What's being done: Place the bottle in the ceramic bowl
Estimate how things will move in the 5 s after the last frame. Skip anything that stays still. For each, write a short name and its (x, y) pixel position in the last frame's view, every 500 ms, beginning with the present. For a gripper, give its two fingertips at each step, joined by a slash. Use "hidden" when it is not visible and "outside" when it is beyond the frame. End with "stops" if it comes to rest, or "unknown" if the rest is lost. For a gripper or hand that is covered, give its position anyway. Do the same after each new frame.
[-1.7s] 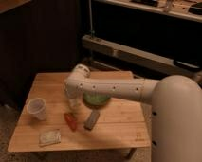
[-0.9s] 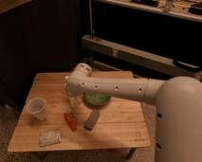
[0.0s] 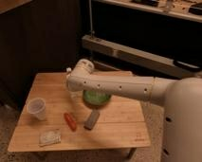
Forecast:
clear plastic bottle with white cap: (73, 85) (74, 84) (76, 83) (78, 83) (80, 82) (82, 81) (84, 80) (85, 80) (85, 81) (86, 82) (87, 83)
robot's right gripper: (72, 90)/(69, 90) (71, 86)/(68, 86) (70, 84)/(68, 84) (68, 83)/(66, 83) (72, 83)/(69, 82) (79, 82)/(76, 82) (85, 83)/(83, 83) (85, 85)/(83, 84) (86, 86)/(83, 85) (86, 87)/(84, 86) (86, 88)/(84, 88)

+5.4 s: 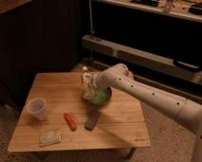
clear plastic bottle with white cap: (87, 84) (87, 85) (87, 86) (88, 85) (89, 86) (89, 85) (90, 84) (91, 83) (92, 82) (95, 81) (95, 80)
robot's right gripper: (86, 89)/(84, 89) (86, 90)/(84, 90) (86, 90)/(84, 90) (87, 90)/(85, 89) (88, 90)/(86, 89) (88, 89)/(86, 89) (89, 88)/(87, 88) (90, 87)/(88, 86) (91, 86)/(89, 86) (94, 85)/(92, 84) (97, 87)/(88, 82)

